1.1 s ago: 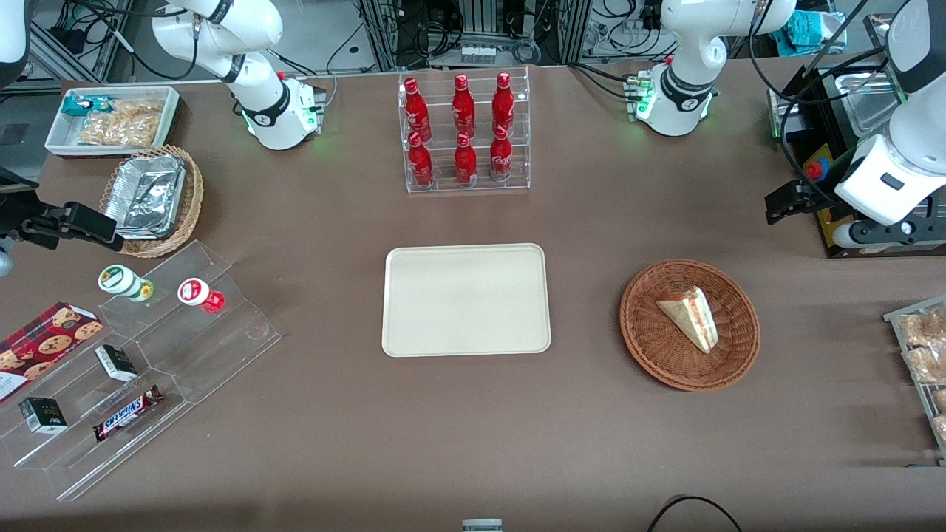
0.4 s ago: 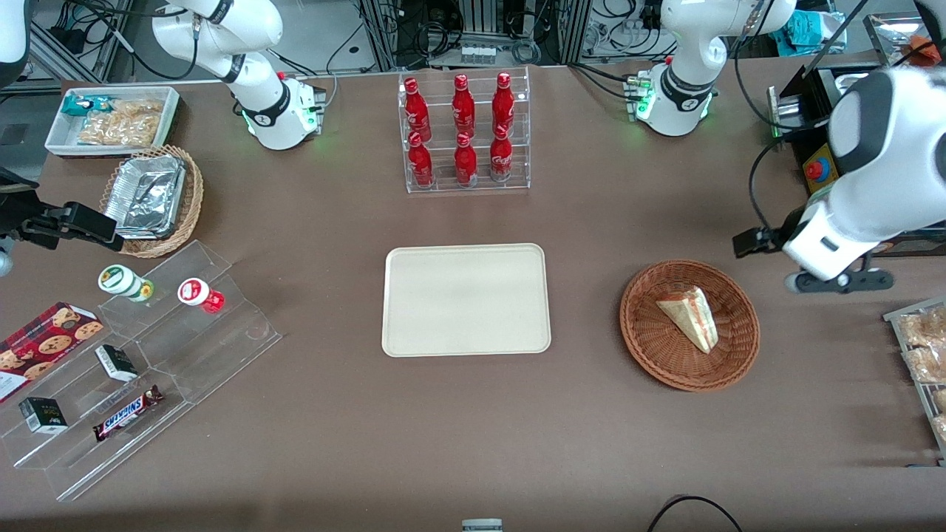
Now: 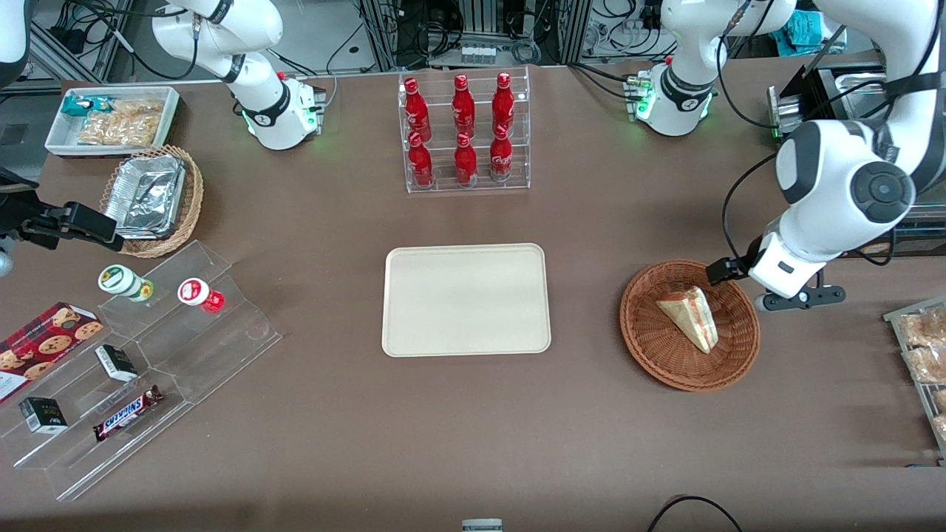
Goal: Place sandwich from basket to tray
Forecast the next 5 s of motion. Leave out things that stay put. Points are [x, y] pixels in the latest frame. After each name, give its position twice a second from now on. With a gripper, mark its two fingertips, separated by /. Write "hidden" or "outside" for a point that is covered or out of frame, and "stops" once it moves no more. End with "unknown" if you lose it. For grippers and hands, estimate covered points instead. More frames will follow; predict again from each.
triangular sandwich: [690, 316] [690, 316] [690, 316] [695, 316] [665, 317] [595, 315] [518, 311] [501, 305] [485, 298] [470, 293] [470, 293]
gripper: [714, 282]/[759, 276] [695, 306]/[726, 283] [681, 315]/[704, 288] [690, 309]/[697, 300] [670, 303]/[676, 301] [593, 296]/[599, 295] [515, 287]/[521, 286] [475, 278]/[481, 277] [468, 274]/[474, 273] [455, 281]/[484, 275] [493, 276]/[534, 261]

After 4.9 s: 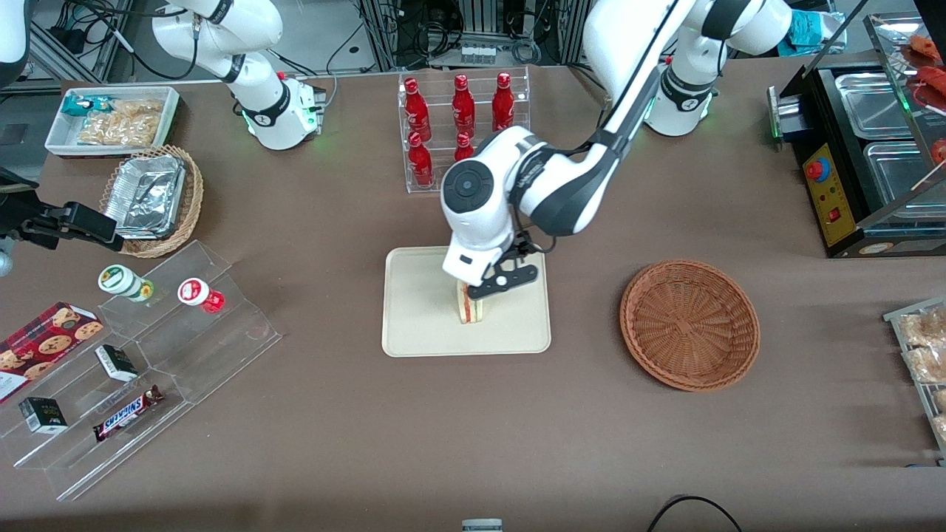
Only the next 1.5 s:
gripper: [478, 274]/[519, 261] [560, 290]/[603, 275] [648, 274]/[695, 264] [700, 242]/[750, 237]

